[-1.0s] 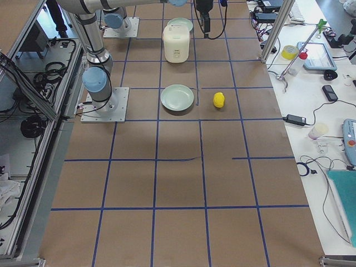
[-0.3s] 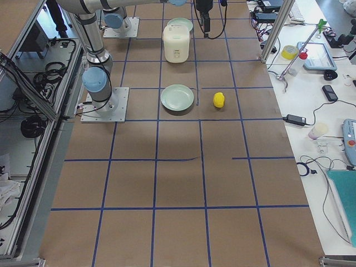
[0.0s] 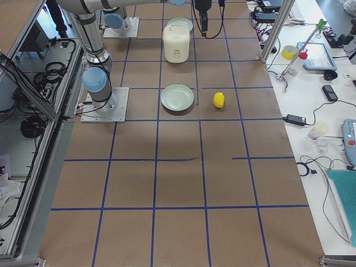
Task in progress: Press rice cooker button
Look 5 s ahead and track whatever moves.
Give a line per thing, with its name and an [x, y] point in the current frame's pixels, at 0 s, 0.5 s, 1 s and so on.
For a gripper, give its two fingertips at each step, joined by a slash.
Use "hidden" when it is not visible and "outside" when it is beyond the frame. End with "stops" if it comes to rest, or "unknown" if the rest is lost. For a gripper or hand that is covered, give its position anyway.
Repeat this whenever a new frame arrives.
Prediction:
cream rice cooker lid: [176, 33] [176, 33] [176, 33] [176, 33] [176, 33] [176, 33] [176, 33] [176, 28] [176, 20] [176, 13] [176, 13]
black robot gripper: [204, 37]/[205, 37] [193, 33]/[194, 33] [182, 32]/[183, 32] [180, 34]/[181, 34] [178, 36]/[179, 36] [177, 37]/[178, 37] [178, 38]/[179, 38] [183, 37]/[184, 37] [191, 35]/[192, 35] [198, 33]/[199, 33] [197, 33]/[198, 33]

